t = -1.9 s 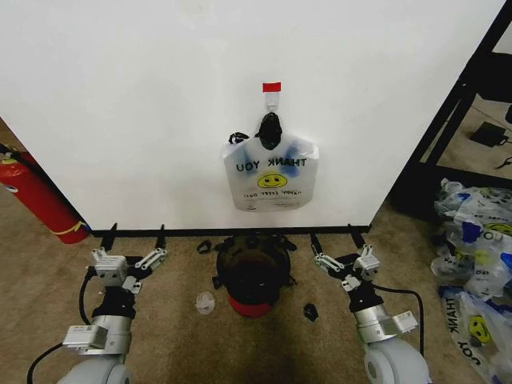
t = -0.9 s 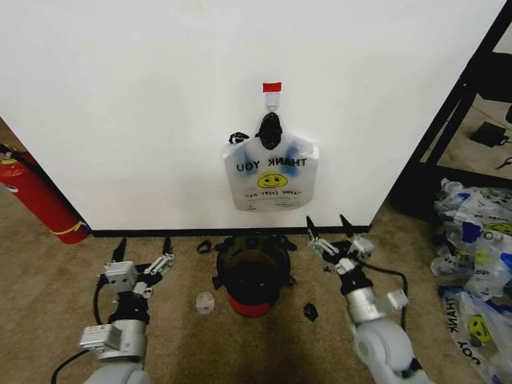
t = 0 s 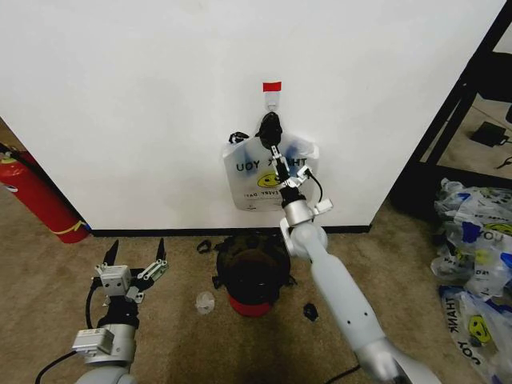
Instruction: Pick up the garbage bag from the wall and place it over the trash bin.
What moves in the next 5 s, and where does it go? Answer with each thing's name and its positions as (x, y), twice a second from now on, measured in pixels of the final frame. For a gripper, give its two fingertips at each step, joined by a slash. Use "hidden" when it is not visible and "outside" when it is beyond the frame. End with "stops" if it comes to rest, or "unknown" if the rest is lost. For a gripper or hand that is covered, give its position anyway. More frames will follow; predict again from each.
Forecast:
translucent smiley plastic bag with blue handles: (271, 170) (271, 170) (271, 170) (271, 171) (271, 172) (274, 181) (279, 190) (280, 192) (282, 194) (287, 199) (277, 190)
robot's right gripper: (275, 153)/(272, 139) (272, 150)/(269, 139) (273, 140)/(272, 136) (272, 140)/(272, 140) (277, 177)/(277, 177) (291, 224)/(291, 224) (292, 261)/(292, 261) (297, 265)/(297, 265) (302, 265)/(302, 266) (308, 278)/(308, 278) (307, 262)/(306, 263)

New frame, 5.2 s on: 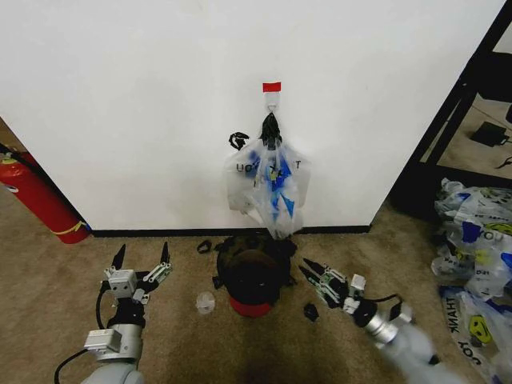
translucent smiley plastic bag with blue handles: (272, 185) (267, 178) (267, 178) (267, 178) (267, 178) (269, 179) (280, 182) (280, 188) stops
robot's left gripper: (124, 246)/(163, 243) (127, 248)/(165, 245) (120, 250)/(158, 247) (122, 249)/(160, 246) (122, 249)/(160, 245) (122, 249)/(160, 245) (161, 214)/(199, 218) (205, 196)/(237, 203) (245, 182)/(271, 201) (261, 190)/(279, 214) (255, 180)/(270, 202)
robot's right gripper: (309, 264)/(305, 271) (319, 204)/(302, 219) (298, 184)/(284, 196) (285, 189)/(276, 197) (280, 191)/(278, 193) (280, 192)/(279, 192) (306, 180)/(306, 180) (297, 173)/(297, 173) (303, 182)/(303, 182) stops

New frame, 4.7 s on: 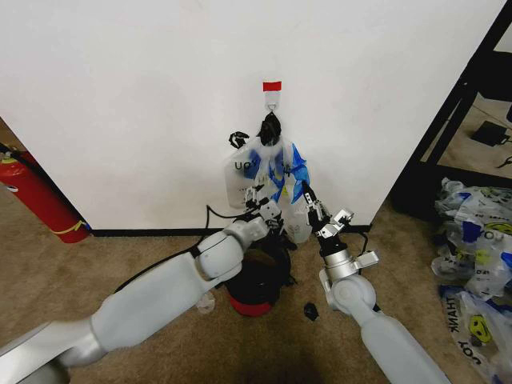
translucent smiley plastic bag with blue handles: (282, 190) (281, 188) (280, 187) (278, 191) (273, 201) (264, 214) (255, 227) (254, 236) (257, 242) (257, 239) (264, 220)
robot's left gripper: (262, 185)/(278, 208) (255, 178)/(267, 194) (256, 183)/(259, 187) (241, 188)/(242, 188) (222, 210)/(222, 210) (207, 223)/(208, 223) (187, 229)/(187, 229) (191, 256)/(191, 256) (188, 247)/(188, 247) (188, 227)/(189, 227) (187, 215)/(187, 215)
robot's right gripper: (305, 183)/(305, 183) (307, 183)/(307, 183) (306, 186)/(306, 186) (319, 197)/(318, 197) (321, 236)/(321, 236) (317, 261)/(317, 261) (315, 266)/(315, 266) (312, 265)/(312, 265) (331, 229)/(331, 230) (332, 207)/(332, 207) (337, 175)/(337, 175)

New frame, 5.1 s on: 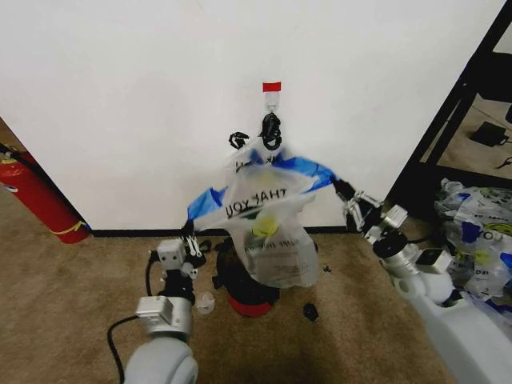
translucent smiley plastic bag with blue handles: (266, 218) (254, 239) (256, 244) (257, 248) (258, 256) (259, 258) (259, 235) (252, 222) (246, 223) (249, 224) (263, 243)
robot's left gripper: (189, 221)/(189, 221) (192, 223)/(192, 223) (193, 212)/(193, 212) (195, 233)/(195, 233) (211, 272)/(211, 272) (207, 264)/(207, 264) (192, 217)/(192, 217) (184, 204)/(184, 204) (183, 204)/(183, 204) (191, 216)/(191, 216) (215, 255)/(215, 255)
robot's right gripper: (333, 182)/(333, 182) (321, 209)/(321, 209) (319, 195)/(319, 195) (316, 224)/(316, 224) (311, 271)/(311, 271) (321, 251)/(321, 251) (324, 195)/(324, 196) (319, 192)/(319, 192) (316, 197)/(316, 197) (310, 221)/(310, 221) (323, 248)/(323, 248)

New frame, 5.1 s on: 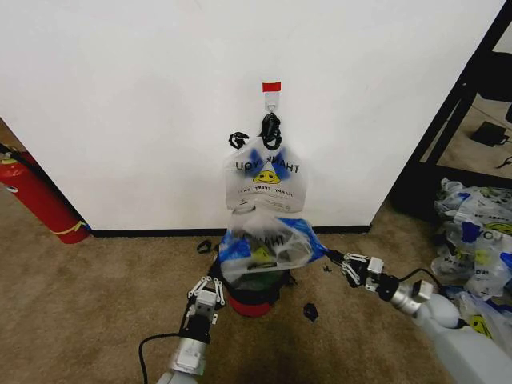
translucent smiley plastic bag with blue handles: (266, 247) (264, 258) (258, 276) stops
robot's left gripper: (220, 260)/(220, 260) (208, 274)/(208, 274) (211, 295)/(211, 295) (209, 293)/(209, 293) (205, 298)/(216, 305) (197, 294)/(214, 320) (187, 251)/(210, 276) (197, 237)/(218, 262) (202, 246)/(225, 269) (212, 242)/(239, 262) (212, 243)/(237, 261)
robot's right gripper: (328, 253)/(328, 253) (323, 273)/(323, 273) (317, 293)/(317, 293) (314, 280)/(314, 280) (321, 286)/(314, 294) (342, 270)/(334, 295) (325, 235)/(318, 260) (300, 229)/(299, 248) (273, 236)/(275, 254) (284, 227)/(287, 246) (288, 250)/(289, 257)

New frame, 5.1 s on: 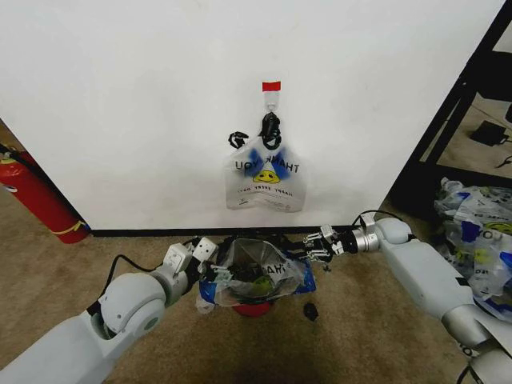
robot's left gripper: (209, 246)/(234, 263) (213, 257)/(229, 268) (217, 260)/(219, 261) (210, 254)/(210, 254) (207, 245)/(207, 245) (204, 244)/(204, 244) (207, 250)/(207, 250) stops
robot's right gripper: (289, 250)/(290, 256) (290, 253)/(290, 253) (294, 254)/(294, 254) (289, 237)/(289, 237) (281, 227)/(281, 227) (278, 222)/(278, 222) (300, 229)/(301, 237) (295, 219)/(295, 228) (289, 231)/(290, 239) (286, 234)/(286, 240) (287, 238)/(287, 239)

